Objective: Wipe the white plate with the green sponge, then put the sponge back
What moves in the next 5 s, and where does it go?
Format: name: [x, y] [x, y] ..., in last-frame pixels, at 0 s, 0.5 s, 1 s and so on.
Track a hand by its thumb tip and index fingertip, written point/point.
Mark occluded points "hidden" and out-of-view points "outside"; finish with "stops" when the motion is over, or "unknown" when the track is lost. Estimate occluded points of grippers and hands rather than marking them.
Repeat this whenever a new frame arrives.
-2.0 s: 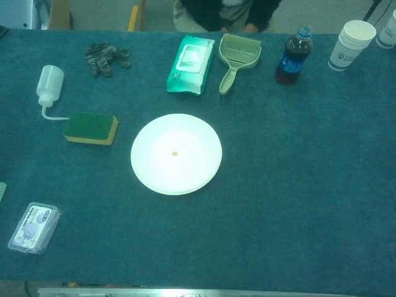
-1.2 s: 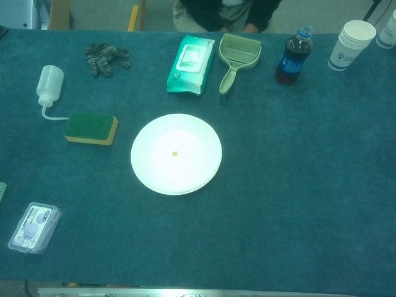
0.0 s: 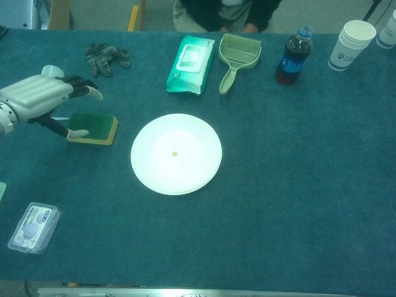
green and yellow sponge: [91, 129] [91, 129] [91, 129] [90, 128] [93, 125] [111, 126] [135, 136] [153, 145] [157, 146] [151, 143] [166, 142]
five-fingered robot hand: [88, 132]/[101, 99] [80, 139]/[97, 105] [73, 140]/[87, 112] [71, 137]/[85, 111] [72, 133]/[89, 106] [90, 136]/[108, 107] [115, 145]/[133, 117] [133, 153]/[150, 125] [138, 152]/[156, 125] [132, 148]/[151, 122] [145, 147]/[167, 121]

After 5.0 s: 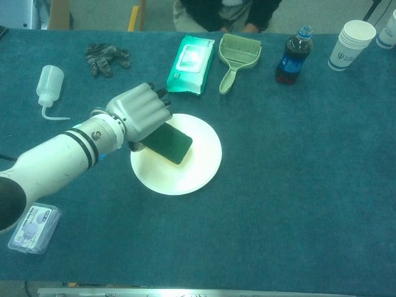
green and yellow sponge: [166, 142] [165, 145] [152, 137] [159, 131] [166, 139] [156, 139] [147, 135] [161, 144] [152, 139] [134, 127] [109, 120]
five-fingered robot hand: [145, 147]/[167, 121] [143, 147]/[165, 124] [129, 140]/[153, 116] [136, 135]/[160, 110] [143, 142]/[167, 119] [133, 141]/[156, 119] [125, 137]/[148, 114] [139, 146]/[162, 123] [129, 141]/[152, 118] [110, 131]/[134, 106] [87, 126]/[107, 98]

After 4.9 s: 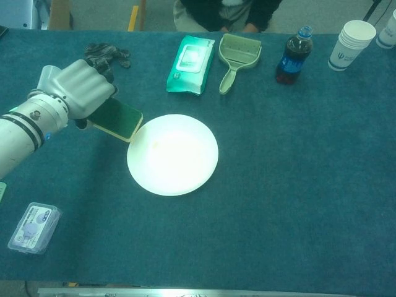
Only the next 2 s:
green and yellow sponge: [115, 119] [85, 123] [86, 128] stops
five-fingered robot hand: [93, 124]/[113, 97] [65, 131]/[82, 103] [73, 136]/[87, 99] [59, 119]/[73, 77] [15, 113]/[21, 65]

